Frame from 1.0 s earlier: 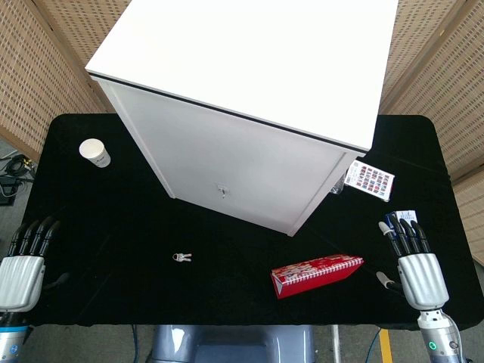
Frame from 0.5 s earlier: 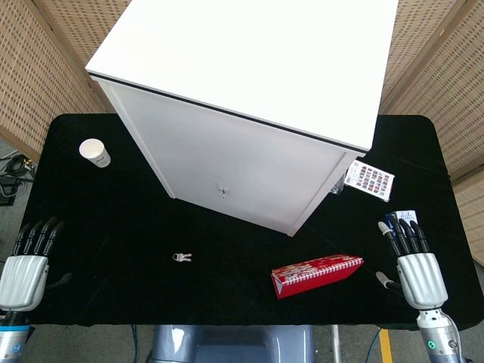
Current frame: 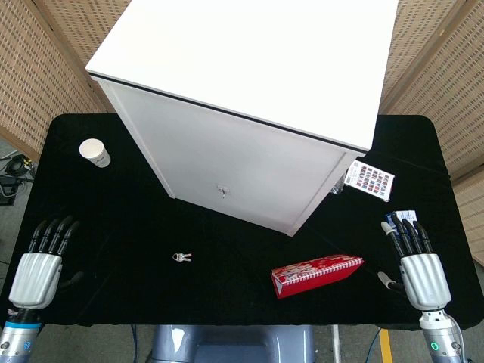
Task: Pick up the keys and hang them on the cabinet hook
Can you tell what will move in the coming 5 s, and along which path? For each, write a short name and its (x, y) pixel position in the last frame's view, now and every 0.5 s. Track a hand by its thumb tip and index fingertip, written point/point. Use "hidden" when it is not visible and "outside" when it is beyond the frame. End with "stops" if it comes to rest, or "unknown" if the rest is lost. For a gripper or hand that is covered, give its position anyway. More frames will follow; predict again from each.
left robot hand: (82, 274)/(78, 222) (118, 266)/(123, 237) (146, 255)/(154, 234) (164, 259)/(172, 246) (173, 258)/(180, 250) (176, 259)/(183, 252) (176, 258)/(181, 253) (176, 258)/(181, 252) (177, 255)/(182, 250) (182, 246)/(186, 240) (192, 237)/(194, 226)
right robot hand: (380, 274)/(383, 223) (381, 272)/(386, 222) (385, 270)/(392, 219) (386, 269)/(396, 218) stops

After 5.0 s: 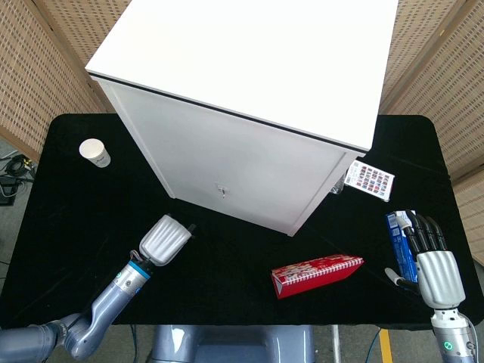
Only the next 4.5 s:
left robot hand: (192, 237)/(194, 226) (206, 224)/(209, 216) (221, 208)/(226, 202) (228, 205)/(233, 200) (227, 200)/(232, 197) (225, 199)/(230, 196) (222, 197)/(227, 194) (220, 195)/(225, 192) (221, 198)/(225, 191) (172, 224)/(179, 206)
right robot hand: (387, 269)/(398, 217) (389, 268)/(399, 216) (391, 268)/(405, 215) (394, 267)/(410, 213) stops

